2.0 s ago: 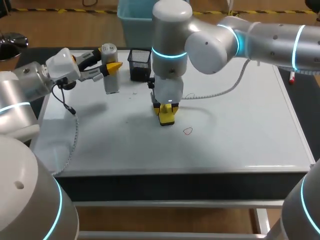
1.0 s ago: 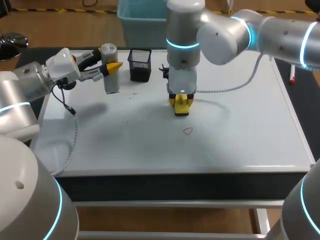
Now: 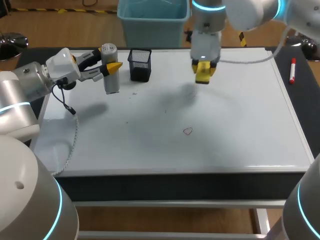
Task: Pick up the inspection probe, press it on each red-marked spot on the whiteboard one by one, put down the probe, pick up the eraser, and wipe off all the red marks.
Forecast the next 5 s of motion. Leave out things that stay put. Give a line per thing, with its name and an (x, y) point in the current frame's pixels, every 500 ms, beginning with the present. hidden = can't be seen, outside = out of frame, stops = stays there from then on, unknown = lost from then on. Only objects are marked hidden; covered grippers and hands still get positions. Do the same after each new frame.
gray cylindrical inspection probe: (110, 68) (110, 68) (110, 68) (110, 68) (123, 64) (148, 56) (180, 54) (193, 60) (196, 67) (195, 72) (195, 77)
yellow whiteboard eraser: (203, 71) (233, 57) (252, 60) (257, 61) stops
robot's left gripper: (113, 56) (113, 56) (113, 56) (114, 56) (118, 54) (153, 43) (186, 41) (203, 47) (201, 58) (203, 63) (200, 68)
robot's right gripper: (203, 72) (234, 59) (253, 63) (258, 64) stops

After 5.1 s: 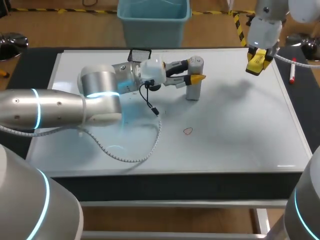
gray cylindrical inspection probe: (194, 79) (194, 79) (194, 74) (182, 69) (159, 73) (140, 78) (135, 78) stops
yellow whiteboard eraser: (257, 61) (257, 61) (257, 61) (257, 61) (257, 61) (257, 61) (249, 64) (238, 68) (223, 76) (203, 87) (194, 91)
robot's left gripper: (200, 69) (199, 69) (200, 64) (188, 57) (164, 62) (139, 65) (135, 65) stops
robot's right gripper: (258, 64) (258, 64) (258, 64) (258, 64) (258, 64) (258, 64) (258, 64) (246, 68) (221, 79) (203, 89) (193, 93)

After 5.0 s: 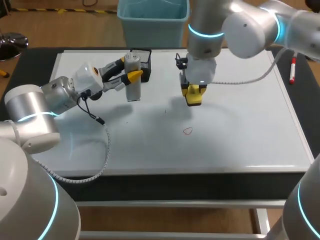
gray cylindrical inspection probe: (133, 77) (133, 77) (133, 77) (133, 77) (133, 77) (133, 77) (133, 77) (136, 77) (139, 77) (158, 76) (180, 86)
yellow whiteboard eraser: (194, 91) (187, 92) (188, 93) (196, 90) (208, 85) (224, 68) (244, 57) (252, 55) (256, 55) stops
robot's left gripper: (135, 64) (135, 64) (135, 64) (135, 64) (135, 64) (135, 64) (135, 64) (135, 64) (135, 64) (164, 63) (185, 73)
robot's right gripper: (193, 93) (188, 94) (188, 95) (197, 92) (208, 87) (223, 69) (247, 57) (259, 56) stops

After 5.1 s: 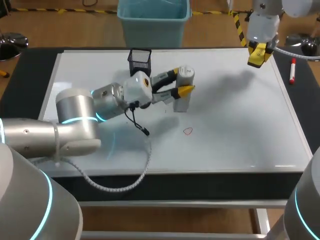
gray cylindrical inspection probe: (183, 89) (192, 100) (197, 106) (194, 107) (193, 112) (192, 114) (191, 115) (189, 112) (176, 103) (151, 96) (130, 91)
robot's left gripper: (187, 77) (197, 87) (202, 94) (201, 96) (199, 101) (198, 103) (196, 104) (196, 101) (183, 92) (155, 83) (131, 78)

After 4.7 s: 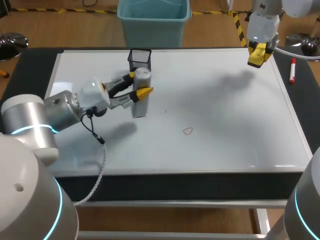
gray cylindrical inspection probe: (141, 93) (122, 90) stops
yellow whiteboard eraser: (258, 55) (258, 55) (256, 55) (250, 62) (238, 81) (222, 101) (206, 121) (197, 128) (190, 131) (186, 131) (197, 121)
robot's left gripper: (145, 80) (124, 77) stops
robot's right gripper: (260, 56) (260, 56) (260, 56) (250, 62) (240, 86) (220, 111) (205, 126) (197, 134) (189, 132) (187, 134) (197, 125)

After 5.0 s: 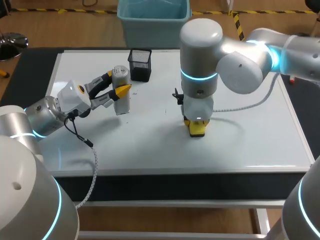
yellow whiteboard eraser: (197, 121) (206, 117) (212, 105) (219, 93) (218, 86) (202, 79) (187, 72) (179, 64) (183, 63) stops
robot's right gripper: (197, 125) (206, 119) (213, 100) (222, 90) (221, 90) (201, 79) (186, 72) (180, 65) (184, 63) stops

